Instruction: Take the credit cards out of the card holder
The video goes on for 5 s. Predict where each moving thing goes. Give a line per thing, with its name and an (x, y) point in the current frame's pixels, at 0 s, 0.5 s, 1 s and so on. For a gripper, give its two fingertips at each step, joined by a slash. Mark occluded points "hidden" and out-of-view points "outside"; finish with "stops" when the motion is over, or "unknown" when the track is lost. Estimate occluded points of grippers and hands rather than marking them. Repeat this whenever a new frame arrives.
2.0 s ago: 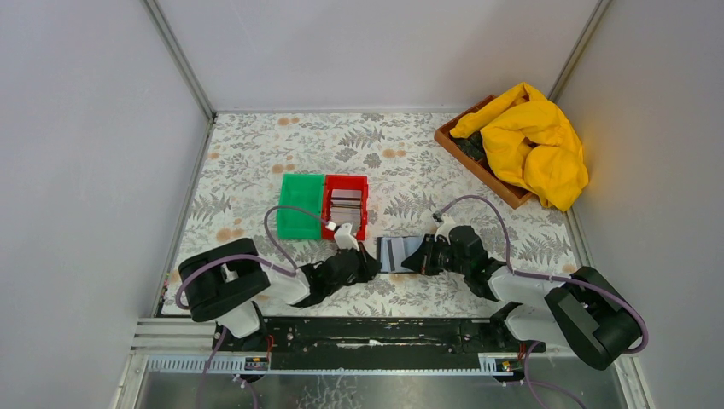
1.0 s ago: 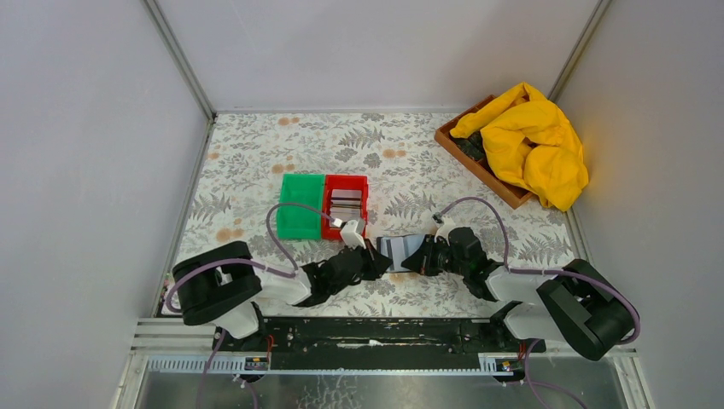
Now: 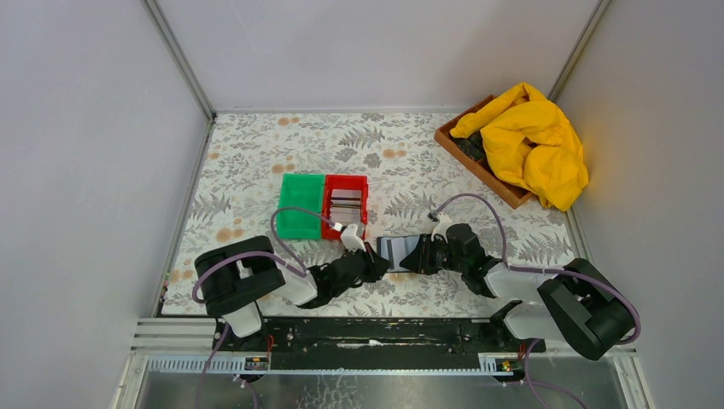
black card holder: (405, 253) (403, 250) (397, 242) (396, 241) (394, 242) (396, 244) (400, 247) stops
grey credit card with black stripe: (397, 253) (396, 250) (391, 244) (390, 243) (388, 244) (391, 246) (395, 247) (401, 247) (410, 241) (413, 246) (405, 269)
robot's left gripper: (391, 262)/(391, 262) (390, 262)/(390, 262) (388, 262)/(388, 262) (387, 263)/(387, 263) (387, 263)/(387, 263) (388, 264)/(388, 264) (388, 264)/(388, 264) (388, 264)/(388, 264) (386, 264)/(388, 264) (391, 249)/(404, 255) (388, 261)/(399, 274)
robot's right gripper: (400, 263)/(403, 262) (397, 261)/(400, 260) (392, 253)/(395, 252) (390, 256)/(393, 255) (386, 258)/(390, 257) (390, 258)/(394, 257) (396, 256)/(401, 255) (402, 253)/(402, 253) (419, 243)/(419, 243) (421, 254)/(421, 254) (418, 279)/(418, 279)

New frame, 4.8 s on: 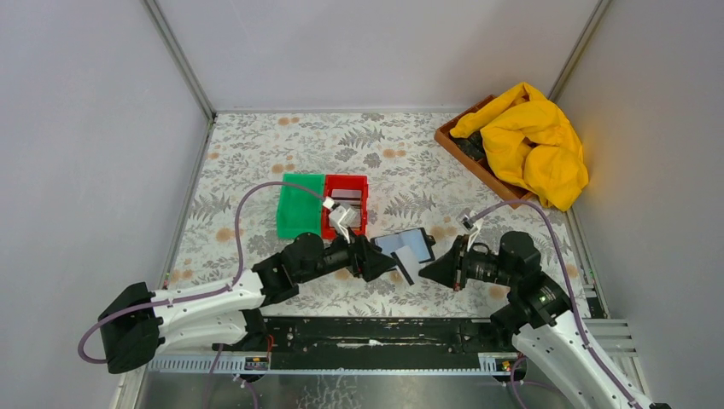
grey credit card with black stripe: (406, 266) (404, 275) (401, 278) (396, 270) (370, 227) (342, 180) (348, 184) (352, 187) (353, 188) (353, 189) (349, 197)
robot's left gripper: (385, 252)/(398, 264) (392, 269)/(396, 274) (393, 277)/(393, 277) (390, 275)/(390, 275) (338, 207)/(338, 207) (335, 177)/(335, 177) (341, 183)/(341, 183) (348, 182)/(348, 182) (342, 183)/(347, 180) (349, 174)/(349, 174) (359, 183)/(359, 183)
robot's right gripper: (419, 271)/(419, 271) (418, 285)/(418, 285) (416, 288)/(416, 288) (415, 285)/(419, 277) (425, 264)/(435, 258) stops

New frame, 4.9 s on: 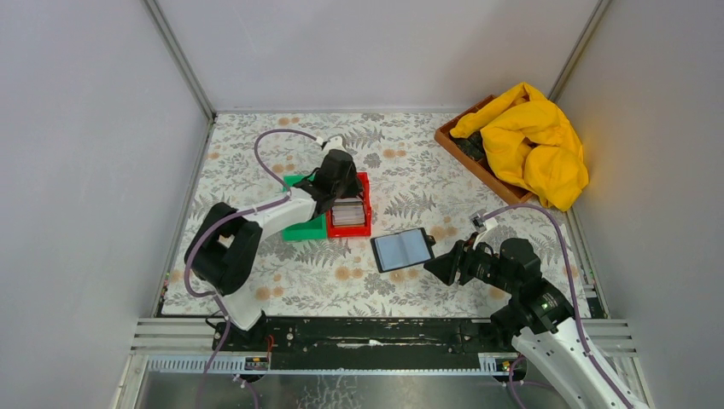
robot's left gripper: (359, 182)/(359, 182) (349, 185)/(349, 185) (344, 192)/(346, 191) (334, 170)/(357, 165) (355, 209)/(379, 212) (334, 205)/(359, 203) (332, 204)/(357, 201) (332, 204)/(357, 201) (333, 203)/(358, 201) (335, 204)/(360, 202) (355, 218)/(369, 218)
robot's right gripper: (424, 264)/(435, 259) (424, 264)/(435, 259) (424, 264)/(435, 259) (421, 261)/(433, 257) (397, 240)/(414, 234) (387, 254)/(405, 244) (383, 256)/(400, 244) (380, 258)/(398, 245) (380, 255)/(394, 245) (382, 253)/(392, 245) (384, 249)/(396, 242)

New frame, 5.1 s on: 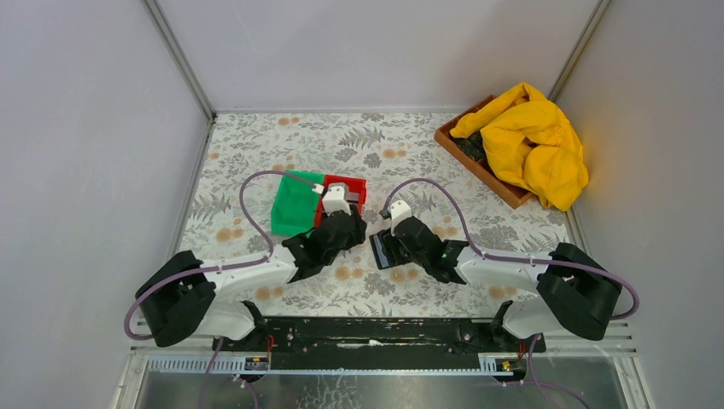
robot's left gripper: (356, 224)/(365, 223) (333, 209)/(342, 208) (328, 215)/(338, 213) (328, 215)/(338, 213) (351, 229)/(362, 228) (371, 254)/(377, 254) (385, 252)/(390, 253) (388, 252)/(393, 252) (388, 252)/(393, 252) (378, 253)/(393, 254) (390, 256)/(397, 257)
robot's right gripper: (383, 250)/(397, 241) (380, 259)/(393, 249) (382, 252)/(385, 250) (384, 251)/(384, 251) (387, 246)/(387, 246) (389, 246)/(389, 246) (393, 252)/(393, 252) stops

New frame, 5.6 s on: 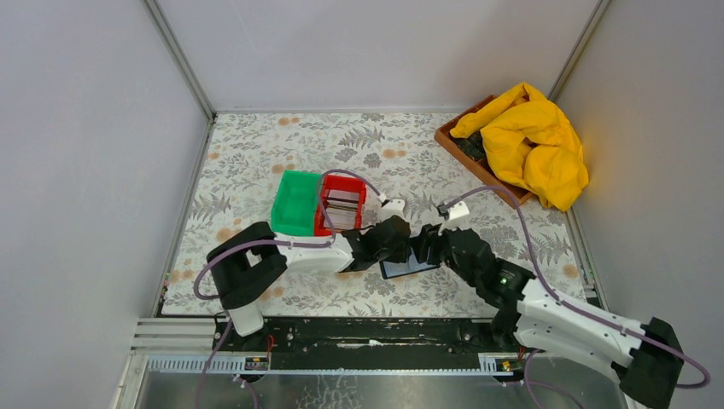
robot's left gripper: (402, 250)/(410, 251) (419, 251)/(427, 252) (411, 253)/(423, 255) (378, 252)/(385, 253) (386, 256)/(386, 256) (391, 262)/(391, 262) (392, 263)/(392, 263) (392, 264)/(392, 264) (391, 264)/(391, 264) (383, 266)/(383, 266) (381, 268)/(381, 268)
robot's right gripper: (409, 239)/(423, 234) (421, 242)/(436, 239) (415, 243)/(427, 240) (403, 254)/(403, 254) (412, 257)/(412, 257) (412, 256)/(412, 256) (405, 258)/(412, 257) (399, 260)/(406, 258) (392, 267)/(397, 265) stops

